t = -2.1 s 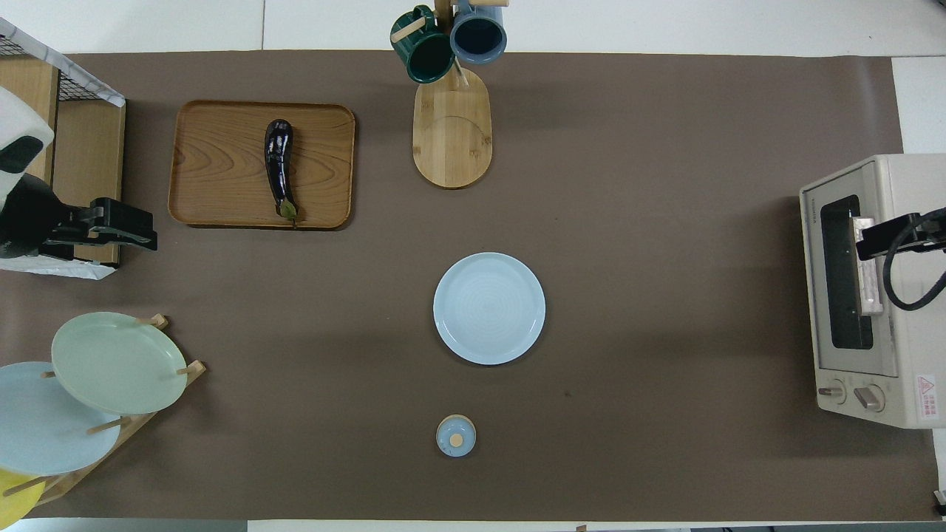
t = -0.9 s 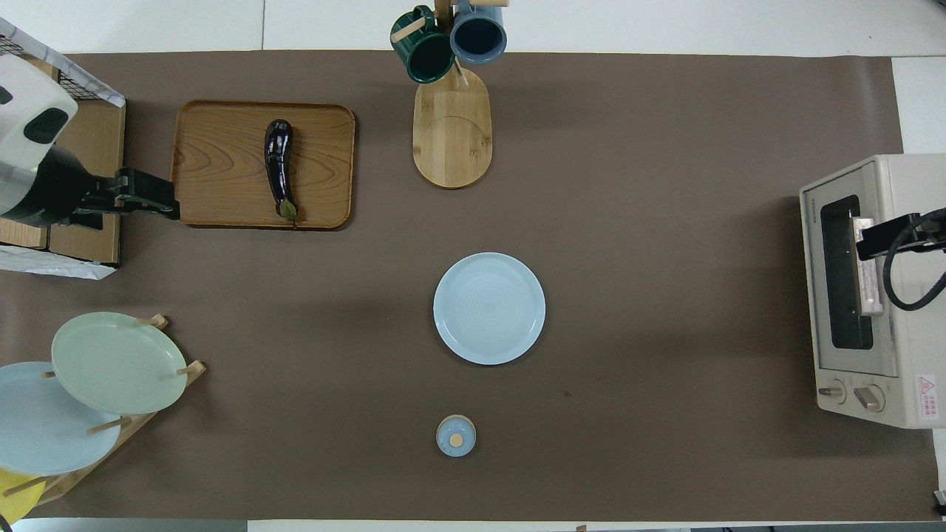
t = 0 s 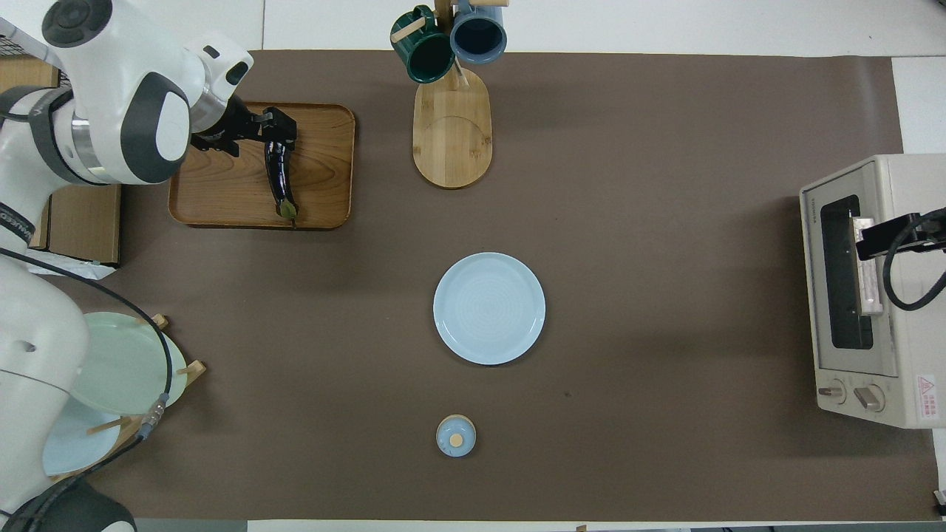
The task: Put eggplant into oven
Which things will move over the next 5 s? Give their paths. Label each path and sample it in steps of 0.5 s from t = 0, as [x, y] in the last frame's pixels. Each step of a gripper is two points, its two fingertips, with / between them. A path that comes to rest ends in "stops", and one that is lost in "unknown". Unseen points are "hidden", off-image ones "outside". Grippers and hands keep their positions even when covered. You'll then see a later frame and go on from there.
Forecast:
dark purple eggplant: [279, 170] [279, 170] [279, 170] [282, 172] [324, 202] [414, 272] [466, 317] [484, 322] [482, 319] stops
oven door with glass window: [848, 272] [848, 272] [848, 272] [848, 272] [847, 272] [832, 272] [796, 274] [775, 277] [769, 278] stops
robot's left gripper: [294, 140]/[245, 145] [304, 151]/[255, 153] [297, 152]/[262, 153] [283, 135]/[259, 138] [348, 179]/[321, 186] [444, 261]/[419, 263] [487, 291]/[463, 293] [494, 296]/[470, 297] [503, 288]/[452, 292] [398, 229]/[339, 239] [237, 190]/[174, 198]
robot's right gripper: outside/[867, 250] [866, 236]/[829, 243] [853, 263]/[852, 263] [871, 279]/[871, 279] [878, 282]/[877, 282] [824, 274]/[824, 274] [748, 270]/[747, 270] [724, 270]/[724, 270] [708, 270]/[707, 270] [707, 270]/[707, 270] [697, 268]/[697, 268]

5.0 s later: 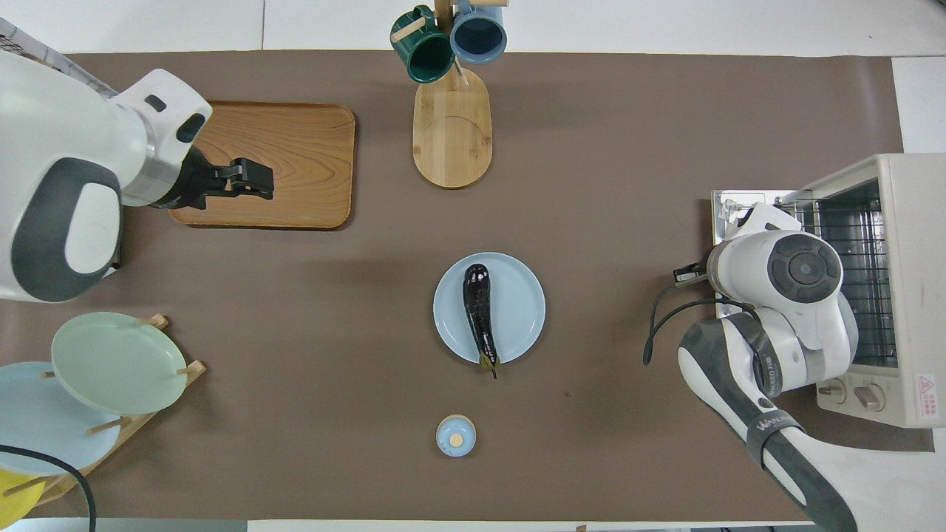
robot's left gripper: [231, 191]/[168, 199] [177, 233]/[104, 236] [170, 233]/[95, 236] [167, 240]/[91, 240] [162, 240]/[87, 238] stops
robot's right gripper: [696, 268]/[696, 268] [654, 250]/[644, 251] [588, 244]/[532, 251] [476, 271]/[419, 271] [460, 274]/[410, 274] [443, 298]/[420, 299] [447, 313]/[434, 314] [460, 310]/[458, 310] [564, 260]/[563, 261] [703, 265]/[701, 265] [773, 274]/[772, 274]

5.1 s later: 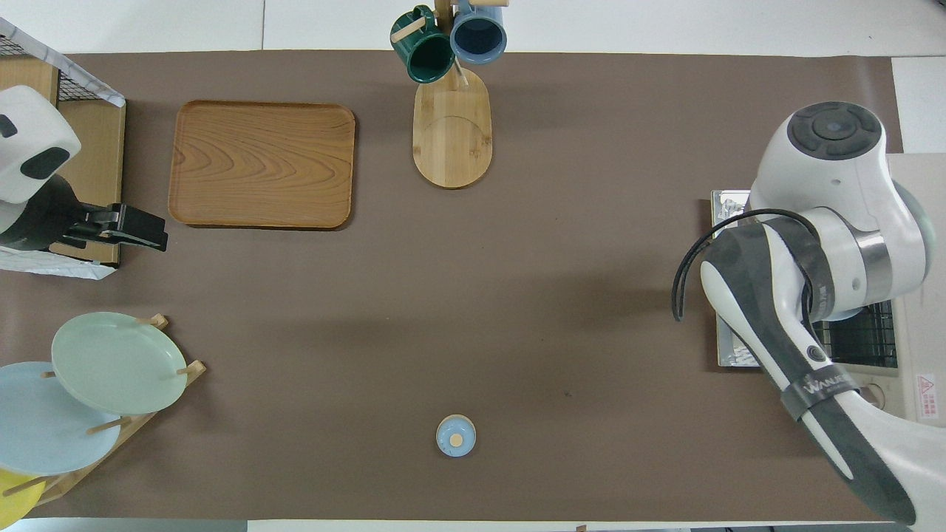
oven door with glass window: [767, 278] [767, 278] [767, 278] [767, 278] [767, 278] [767, 278] [767, 278] [769, 277] [780, 275] [812, 273] [848, 272]
robot's right gripper: [784, 274]/[783, 275] [793, 288]/[792, 288] [796, 289]/[794, 290] [812, 285]/[782, 293] [736, 264]/[727, 266] [687, 275]/[687, 275] [702, 279]/[701, 279] [708, 282]/[708, 283] [742, 278]/[742, 278] [834, 272]/[833, 272] [871, 278]/[870, 278]

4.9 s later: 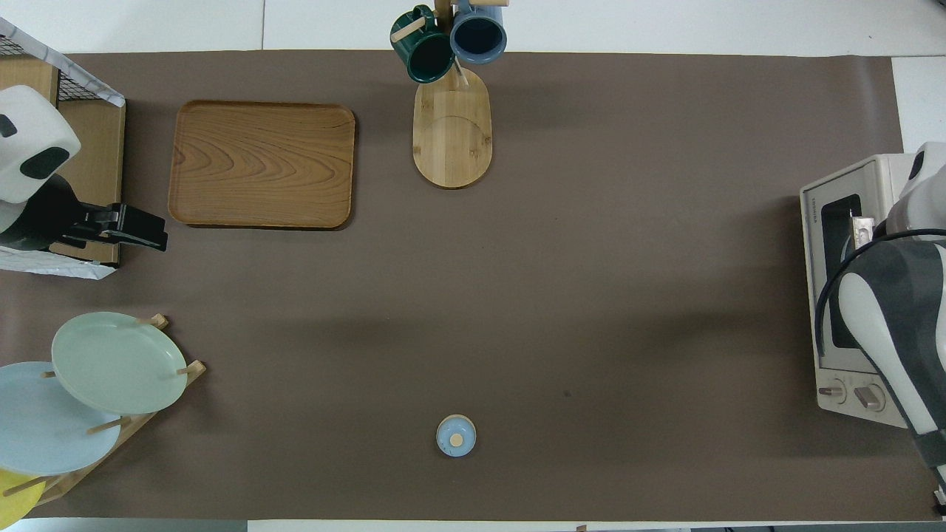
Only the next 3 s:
robot's right gripper: [867, 273]/[866, 273] [873, 267]/[867, 269] [898, 234]/[833, 244] [880, 239]/[804, 249] [902, 245]/[825, 251] [917, 243]/[839, 248] [916, 243]/[837, 248]

